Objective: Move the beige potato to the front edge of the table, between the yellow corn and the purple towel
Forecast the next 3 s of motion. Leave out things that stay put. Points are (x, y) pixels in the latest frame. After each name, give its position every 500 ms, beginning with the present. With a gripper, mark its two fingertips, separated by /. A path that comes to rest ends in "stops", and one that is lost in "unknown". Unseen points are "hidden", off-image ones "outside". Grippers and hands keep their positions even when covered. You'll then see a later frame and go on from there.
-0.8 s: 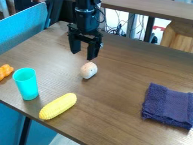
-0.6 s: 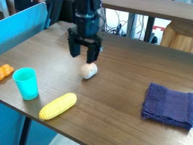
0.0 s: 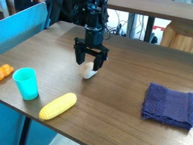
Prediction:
beige potato: (89, 70) (88, 69) (92, 68) (97, 76) (95, 103) (92, 117) (94, 122)
black robot gripper: (80, 64)/(95, 71) (80, 69)/(94, 76) (85, 68)/(99, 75) (91, 76)/(104, 83) (87, 103)/(101, 113) (85, 115)/(98, 127) (86, 117)/(100, 133)

